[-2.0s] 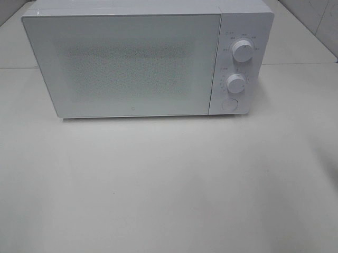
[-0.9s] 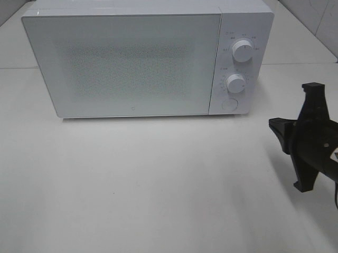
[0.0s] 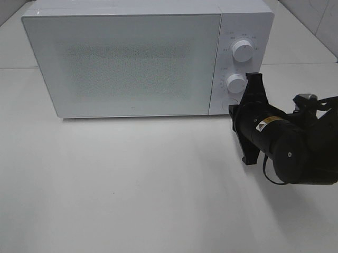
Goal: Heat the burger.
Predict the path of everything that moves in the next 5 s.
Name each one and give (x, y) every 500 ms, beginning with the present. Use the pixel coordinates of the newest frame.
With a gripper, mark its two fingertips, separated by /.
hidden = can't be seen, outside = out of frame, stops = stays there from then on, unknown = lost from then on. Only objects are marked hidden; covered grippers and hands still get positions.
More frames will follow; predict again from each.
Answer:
white microwave door: (128, 66) (128, 66) (128, 66) (128, 66) (128, 68) (113, 89) (90, 108) (80, 113) stops
black robot gripper: (229, 106)/(230, 111) (227, 105)/(227, 109) (225, 104)/(226, 108) (227, 103)/(227, 107) (226, 102)/(227, 106) (225, 102)/(226, 106) (225, 102)/(226, 106) (226, 101)/(226, 105) (224, 99)/(225, 103) (227, 105)/(228, 110) (233, 111)/(235, 115)

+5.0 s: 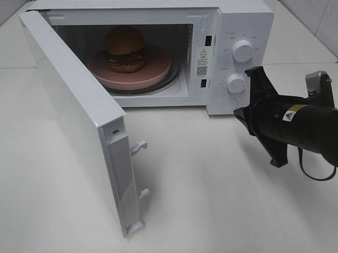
black robot gripper: (233, 111)/(235, 115) (238, 128)/(239, 131) (245, 148)/(246, 152) (246, 154)/(248, 158) (270, 131)/(274, 134) (275, 123)/(278, 126) (275, 131)/(277, 134) (275, 137)/(276, 141) (271, 136)/(272, 140) (266, 136)/(267, 140) (250, 141)/(251, 145)

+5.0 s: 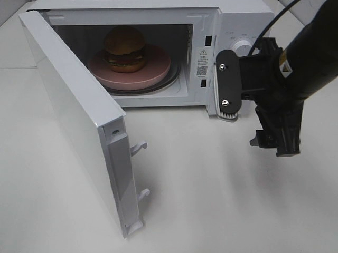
pink plate: (129, 67) (129, 67) (129, 67) (129, 67) (129, 67) (129, 67) (129, 67) (136, 69) (142, 71) (144, 75) (145, 78)
burger: (125, 50) (125, 50) (125, 50) (125, 50) (125, 50) (125, 50) (125, 50) (133, 51) (140, 53) (140, 56) (139, 60)
black robot gripper: (250, 141)/(251, 145) (204, 112)/(205, 128) (172, 95)/(173, 118) (154, 82)/(154, 108) (142, 74)/(140, 100) (138, 73)/(137, 100) (140, 75)/(139, 102) (142, 81)/(142, 96) (145, 87)/(146, 91) (150, 90)/(151, 94) (154, 93)/(155, 98)

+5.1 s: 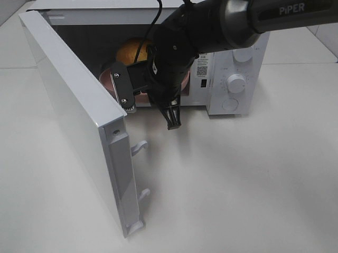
pink plate: (144, 80) (142, 78) (146, 86) (154, 96) (167, 95) (182, 91) (220, 94) (259, 88) (316, 89) (334, 104) (337, 104)
burger: (138, 61) (136, 58) (139, 65) (148, 74) (162, 71) (178, 65) (214, 65) (253, 56) (311, 58) (333, 74) hidden
black robot gripper: (155, 94)/(156, 99) (159, 92)/(160, 97) (169, 100)/(170, 105) (182, 108)/(184, 113) (200, 107)/(202, 112) (222, 103)/(223, 108) (267, 107)/(268, 113) (314, 102)/(315, 108) outside outside outside

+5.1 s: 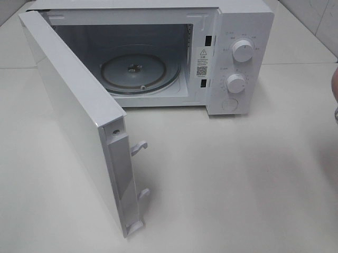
pink plate: (337, 103) hidden hidden hidden hidden hidden (337, 175) stops
black robot gripper: outside outside (337, 169)/(337, 174) (337, 171)/(337, 177) (337, 174)/(337, 179) (337, 172)/(337, 180) (337, 165)/(337, 182) (337, 155)/(332, 171) outside outside outside

